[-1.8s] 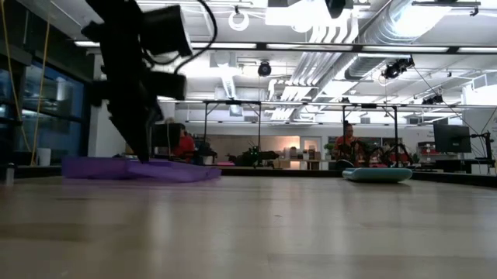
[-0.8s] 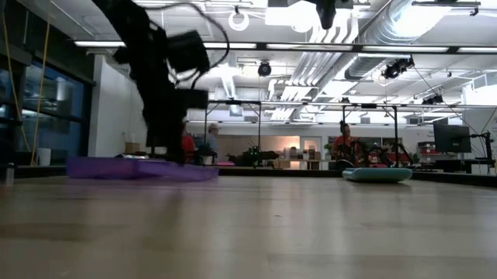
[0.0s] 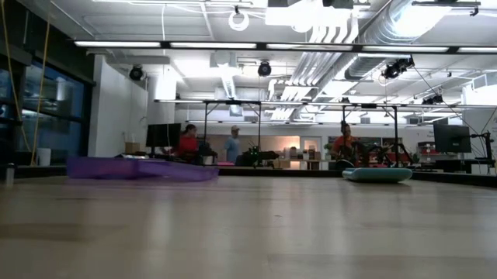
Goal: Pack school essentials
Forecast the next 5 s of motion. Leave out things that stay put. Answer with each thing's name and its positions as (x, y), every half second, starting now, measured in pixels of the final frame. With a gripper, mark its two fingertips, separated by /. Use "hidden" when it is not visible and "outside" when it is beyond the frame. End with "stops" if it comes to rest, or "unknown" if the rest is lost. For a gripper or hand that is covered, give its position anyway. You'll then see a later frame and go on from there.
robot's left gripper: outside outside outside outside (123, 21)/(123, 21) (132, 64)/(132, 64) (124, 56)/(124, 56) stops

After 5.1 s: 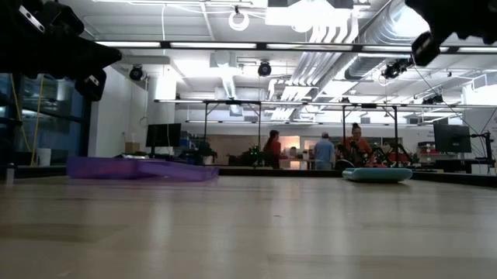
robot's right gripper: (406, 0)/(406, 0) (392, 48)/(392, 48) (394, 66)/(394, 66) (391, 69)/(391, 69) stops

